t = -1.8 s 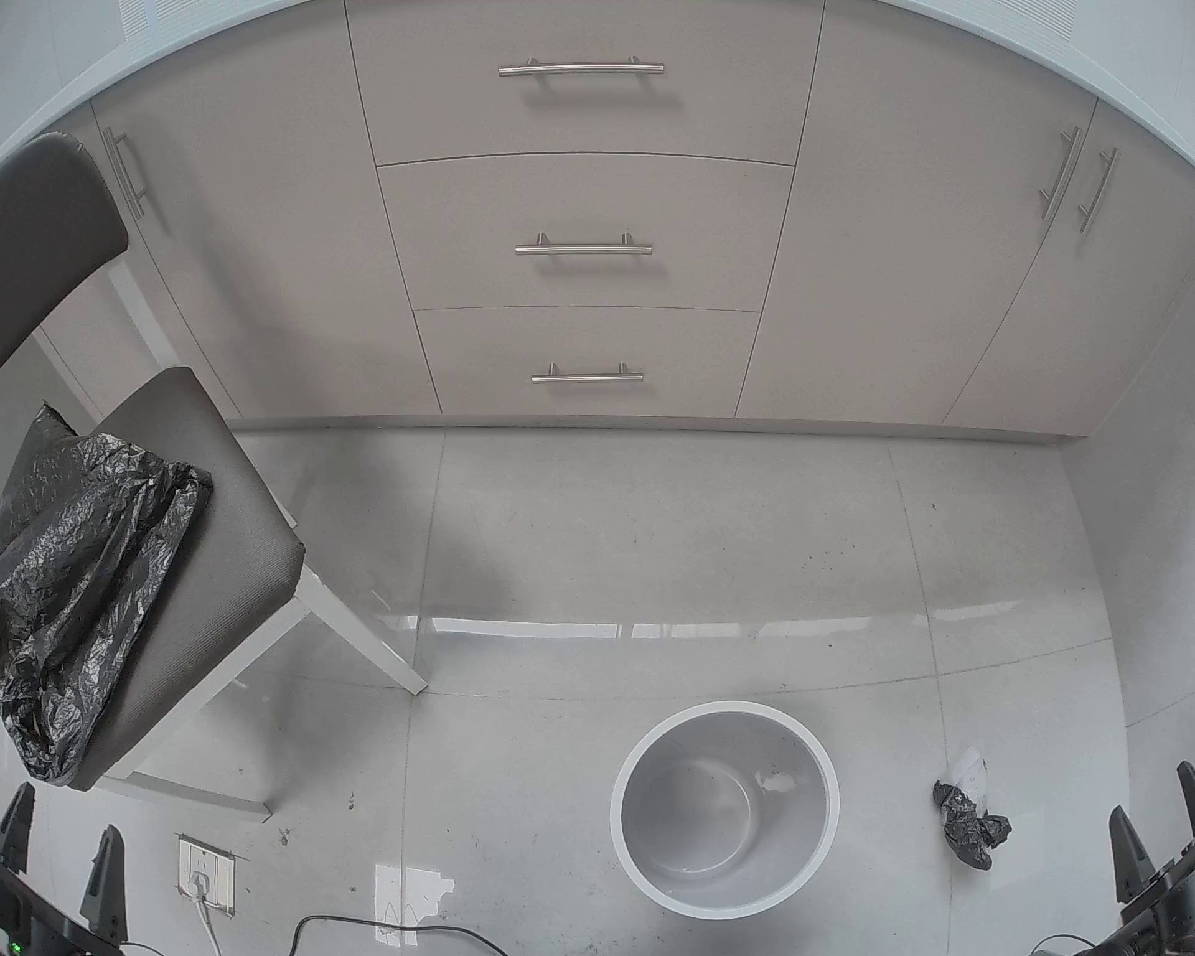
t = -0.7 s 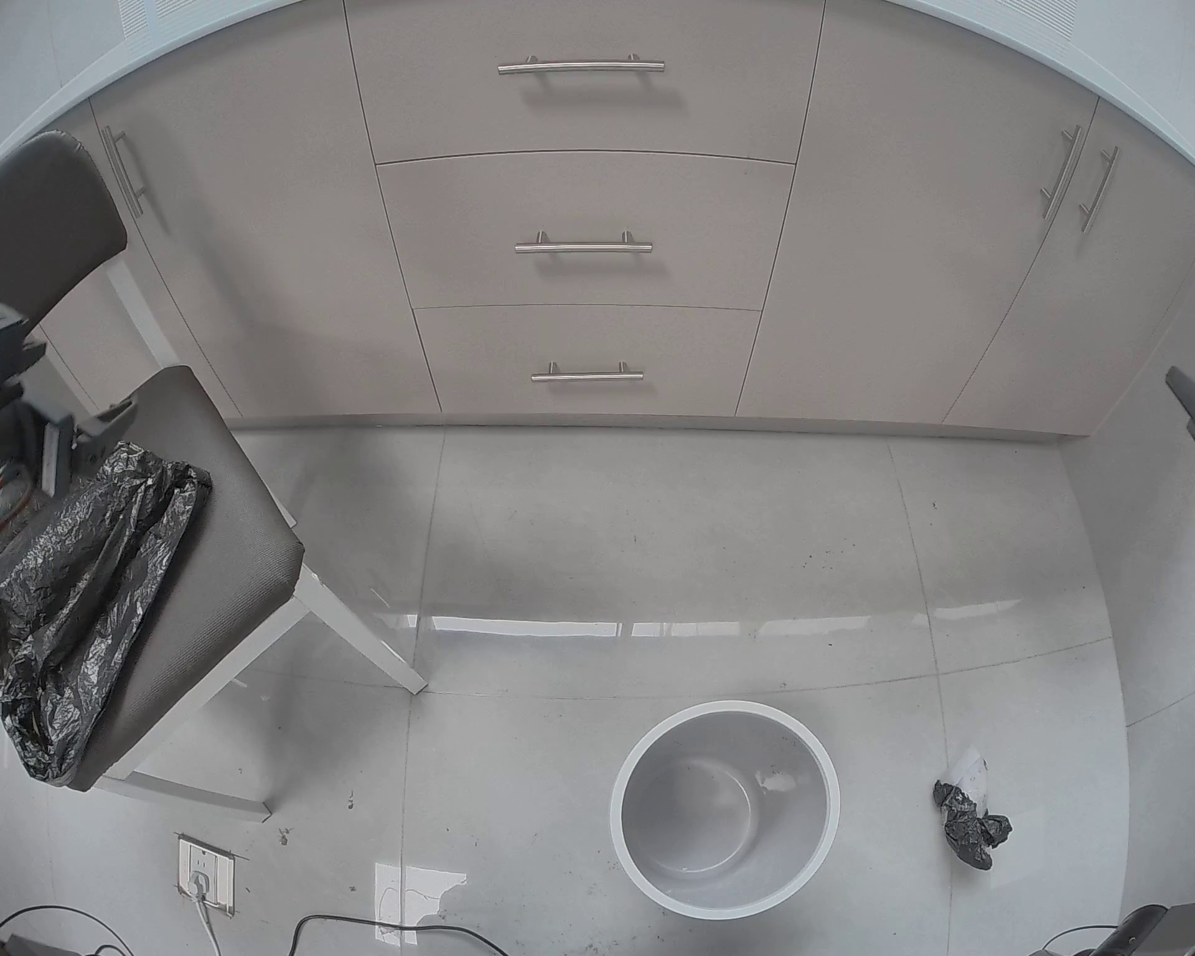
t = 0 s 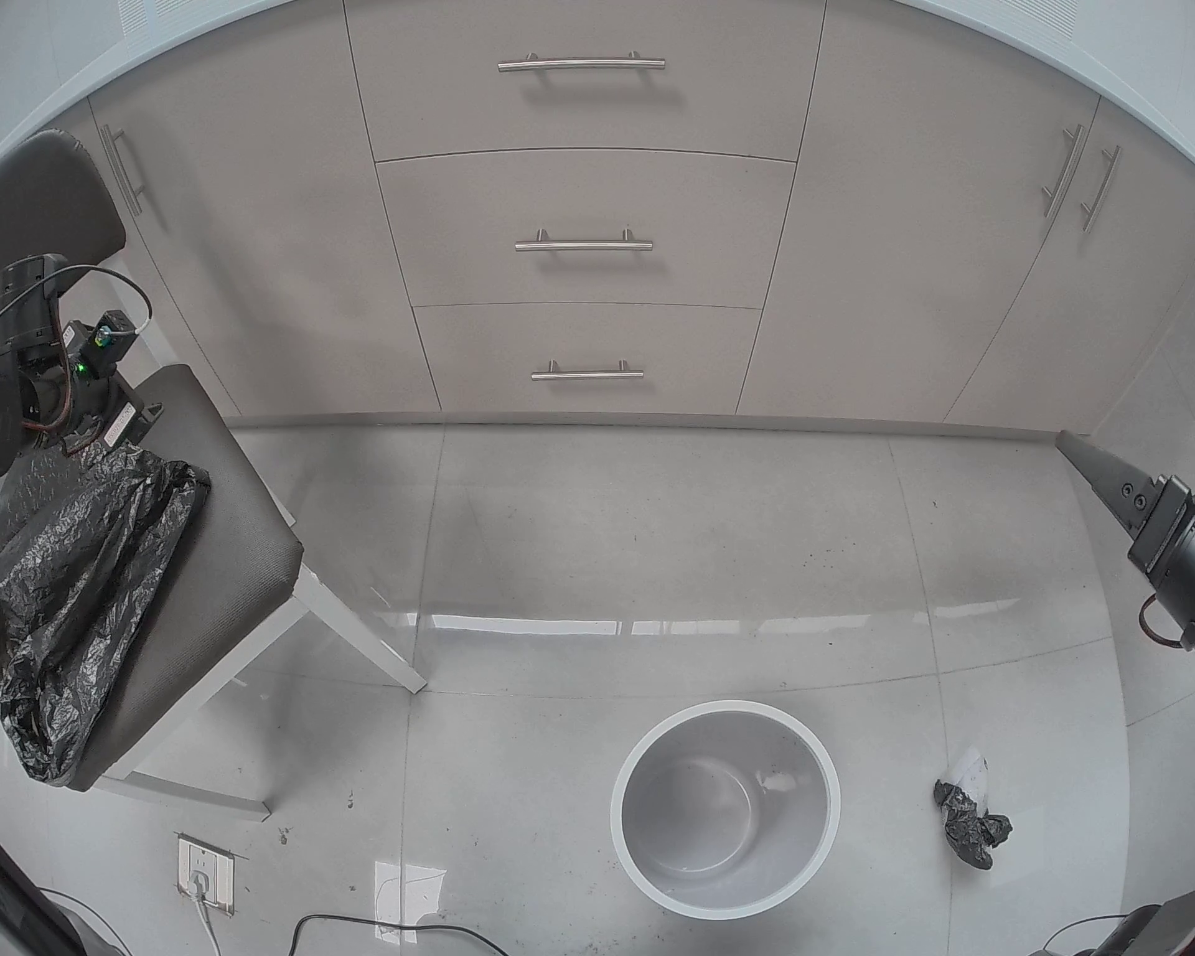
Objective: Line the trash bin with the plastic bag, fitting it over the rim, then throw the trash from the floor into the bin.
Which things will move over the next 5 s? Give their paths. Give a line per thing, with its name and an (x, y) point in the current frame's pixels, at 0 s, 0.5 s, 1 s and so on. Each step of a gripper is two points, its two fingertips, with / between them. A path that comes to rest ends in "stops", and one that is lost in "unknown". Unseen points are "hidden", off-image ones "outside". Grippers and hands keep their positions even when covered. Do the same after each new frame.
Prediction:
black plastic bag: (90, 579) (90, 579) (90, 579) (90, 579) (88, 577) (119, 561) (201, 531) (284, 500) (559, 544) (724, 569) (718, 566)
robot's left gripper: (103, 343)/(158, 410) (98, 384)/(154, 455) (90, 424)/(146, 498) (109, 420)/(166, 488) (138, 455)/(159, 479) (158, 449)/(162, 451) (183, 379)/(187, 376) (417, 309)/(422, 303) (769, 298)/(777, 291) (852, 365)/(860, 359) (859, 378)/(868, 372)
robot's right gripper: (1066, 432)/(1100, 477) (1050, 450)/(1088, 491) (1032, 471)/(1073, 509) (1026, 477)/(1068, 514) (1025, 475)/(1067, 515) (1027, 473)/(1069, 514) (1028, 473)/(1069, 514) (979, 540)/(1023, 560) (879, 706)/(942, 671) (848, 692)/(927, 651) (830, 636)/(916, 603)

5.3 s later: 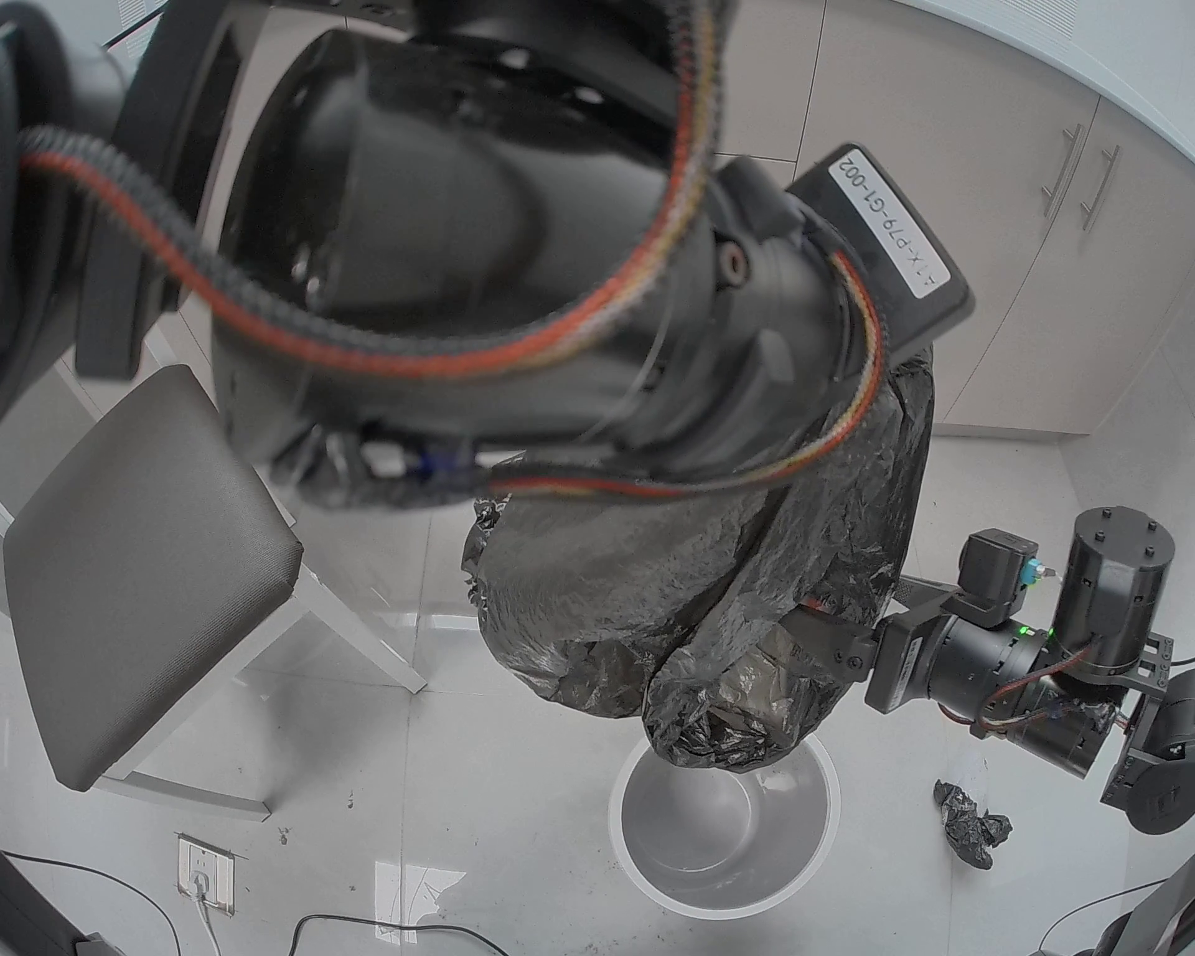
black plastic bag: (710, 560) (723, 576) (810, 629) (882, 728) (906, 775) (868, 788) (812, 780) (777, 769) (758, 769) stops
robot's left gripper: (859, 372)/(868, 366) (857, 383)/(866, 377) (884, 475)/(893, 470) (896, 571)/(906, 566) (877, 691)/(887, 688) (821, 733)/(830, 730) (744, 733)/(751, 732) (688, 747)/(695, 746) (674, 762)/(680, 761) (680, 765)/(687, 764) (672, 781)/(679, 780)
robot's right gripper: (783, 597)/(875, 572) (809, 594)/(819, 591) (907, 617)/(910, 616) (1012, 727)/(1015, 724) (1019, 800)/(1021, 798) (947, 816)/(950, 813) (874, 848)/(877, 845) (839, 860)/(843, 856) (809, 856)/(813, 853) (814, 850)/(818, 847) (821, 864)/(825, 861)

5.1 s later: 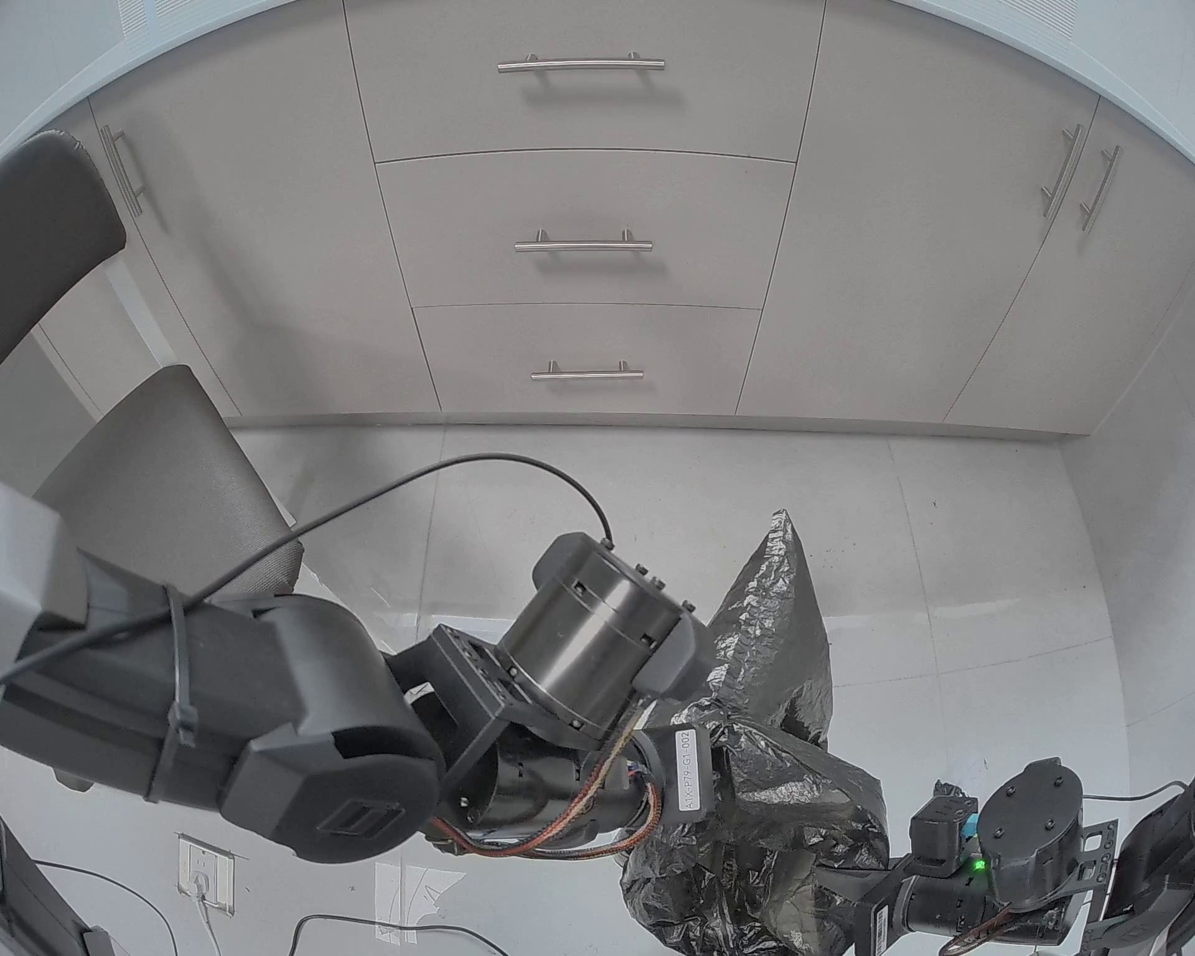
black plastic bag: (756, 773) (741, 776) (732, 780) (730, 780) (731, 780) (732, 780) (732, 780) (731, 800) (724, 828) (717, 842) (718, 844)
robot's left gripper: (671, 787)/(677, 786) (664, 803)/(670, 802) (652, 805)/(657, 805) (653, 807)/(658, 806) (662, 801)/(668, 801) (667, 801)/(672, 801) (668, 798)/(674, 797) (669, 802)/(675, 802) (669, 800)/(674, 800) (669, 797)/(674, 796) (677, 786)/(682, 786)
robot's right gripper: (819, 866)/(823, 863) (796, 863)/(800, 861) (794, 878)/(798, 875) (752, 883)/(833, 836) (778, 720)/(873, 688) (715, 535)/(818, 529) (685, 628)/(786, 616) (726, 652)/(740, 651) (730, 735)/(735, 735) (753, 779)/(758, 780) (740, 781)/(797, 784)

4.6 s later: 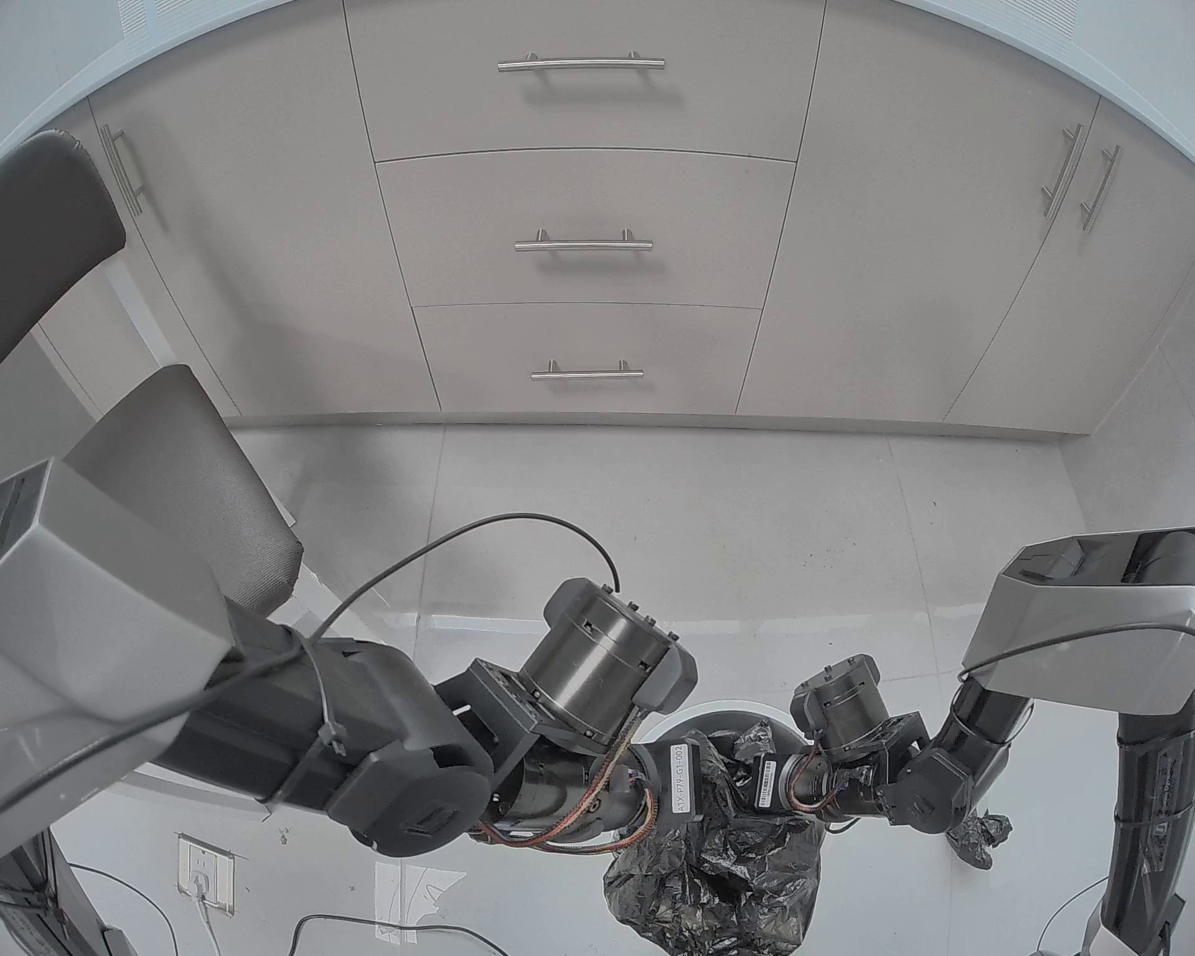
black plastic bag: (715, 844) (719, 844) (717, 835) (717, 835) (717, 833) (724, 823) (731, 813) (733, 810) (730, 813) stops
robot's left gripper: (668, 796)/(674, 795) (676, 787)/(682, 786) (676, 780)/(682, 779) (677, 776)/(682, 775) (678, 765)/(683, 764) (682, 757)/(688, 756) (692, 731)/(697, 730) (667, 731)/(673, 730) (655, 735)/(660, 736) (647, 737)/(654, 738) (589, 724)/(686, 737)
robot's right gripper: (758, 777)/(763, 777) (731, 782)/(807, 786) (754, 749)/(833, 764) (813, 784)/(895, 780) (793, 840)/(881, 817) (777, 789)/(868, 779) (808, 739)/(900, 738) (831, 716)/(919, 722) (816, 713)/(902, 721) (810, 702)/(895, 710) (808, 702)/(893, 710)

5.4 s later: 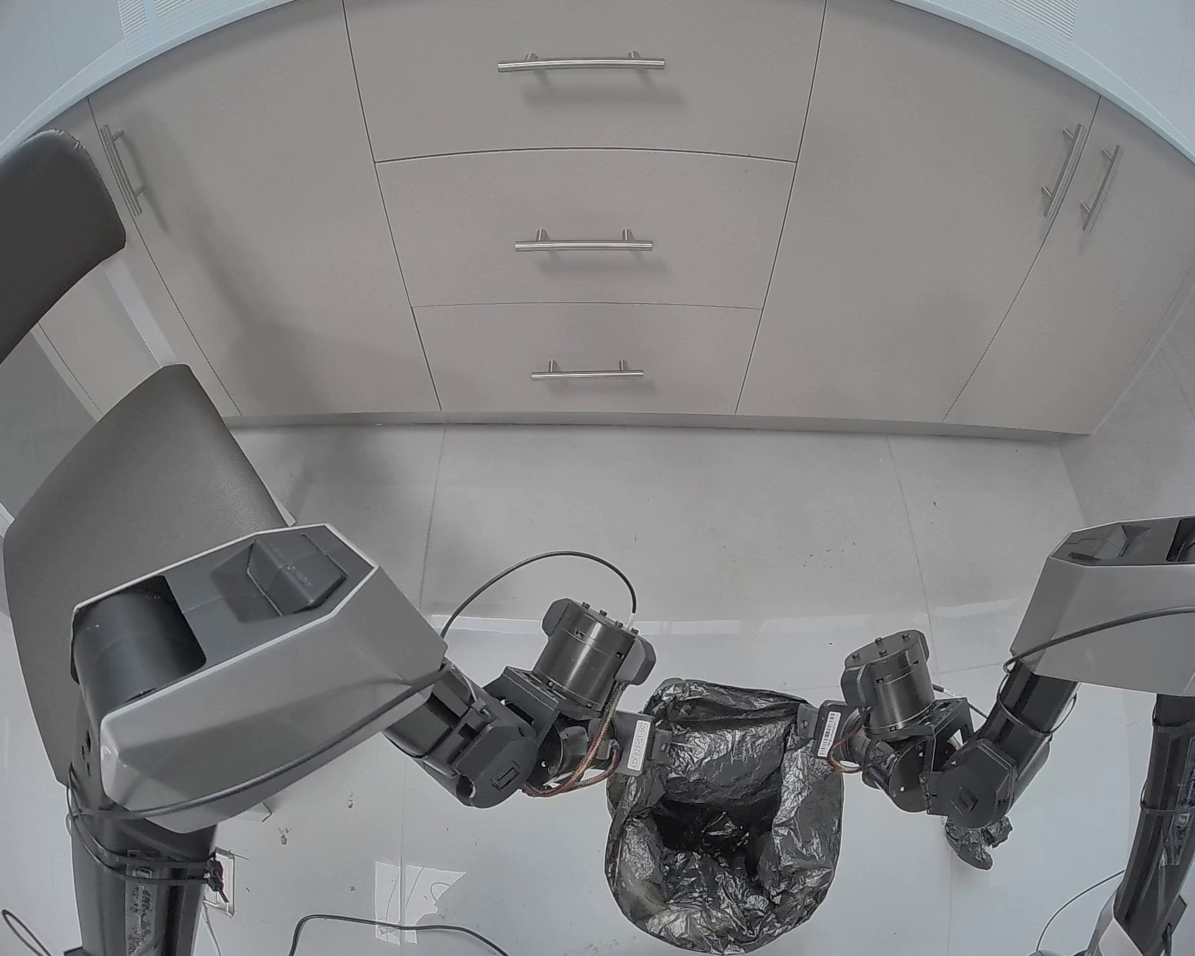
robot's left gripper: (569, 720)/(663, 740) (546, 710)/(638, 734) (530, 702)/(620, 721) (524, 714)/(612, 735) (529, 730)/(618, 752) (528, 746)/(618, 767) (528, 749)/(618, 766) (528, 746)/(619, 763) (527, 734)/(620, 745) (531, 724)/(626, 734) (532, 725)/(626, 736)
robot's right gripper: (808, 703)/(893, 712) (811, 710)/(894, 719) (829, 713)/(909, 723) (834, 720)/(913, 730) (846, 754)/(926, 759) (838, 791)/(921, 789) (810, 836)/(895, 830) (813, 878)/(899, 866) (802, 884)/(888, 870) (793, 849)/(878, 839) (810, 882)/(894, 867)

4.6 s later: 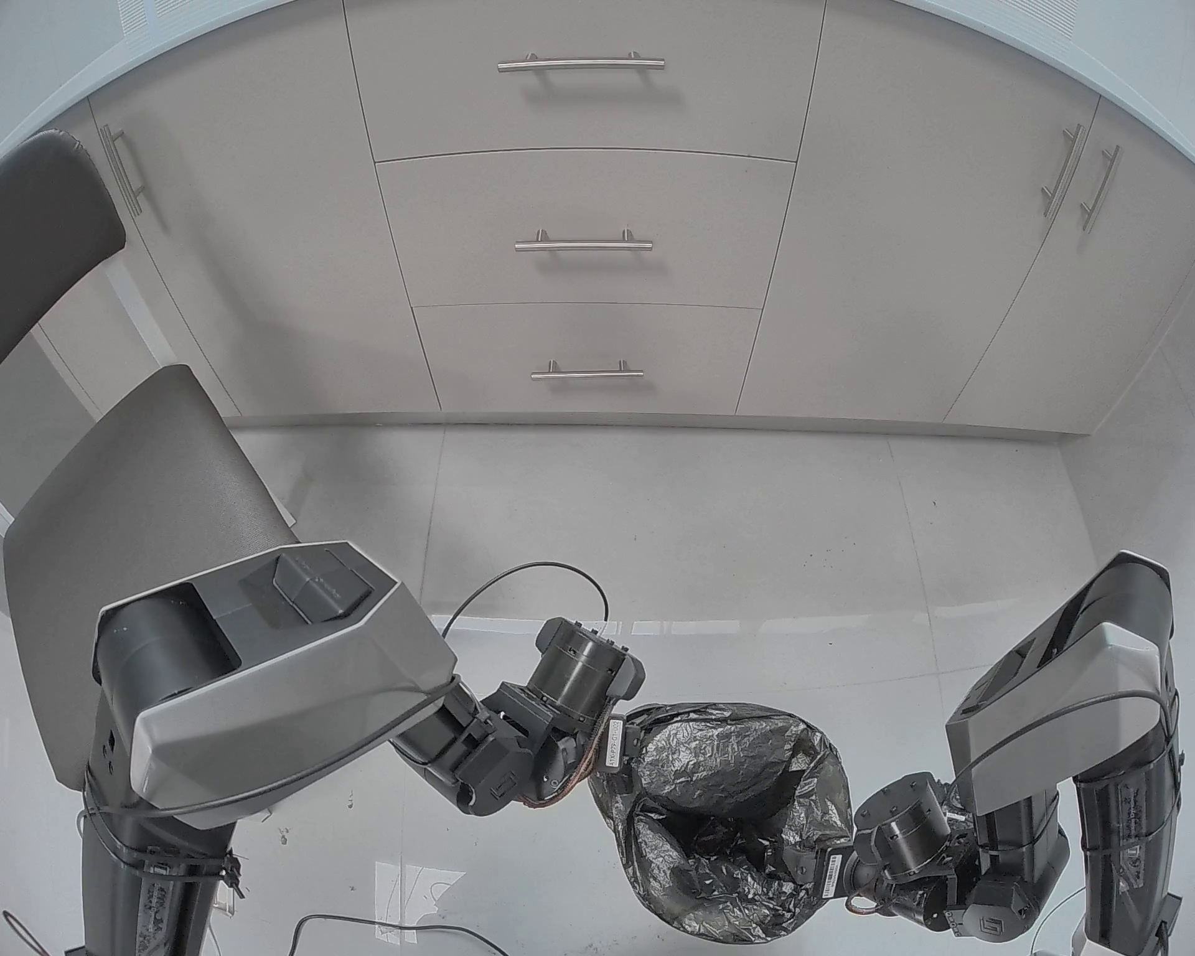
robot's left gripper: (531, 724)/(626, 734) (532, 726)/(626, 737) (529, 731)/(623, 743) (514, 750)/(608, 764) (504, 773)/(599, 791) (497, 792)/(592, 813) (498, 805)/(591, 827) (517, 837)/(620, 855) (559, 851)/(662, 872) (555, 878)/(653, 911) (550, 881)/(648, 914)
robot's right gripper: (793, 850)/(877, 840) (809, 892)/(893, 875) (807, 913)/(892, 894) (820, 917)/(906, 899) (822, 923)/(910, 904) (815, 906)/(903, 894) (801, 813)/(876, 825) (826, 753)/(888, 783) stops

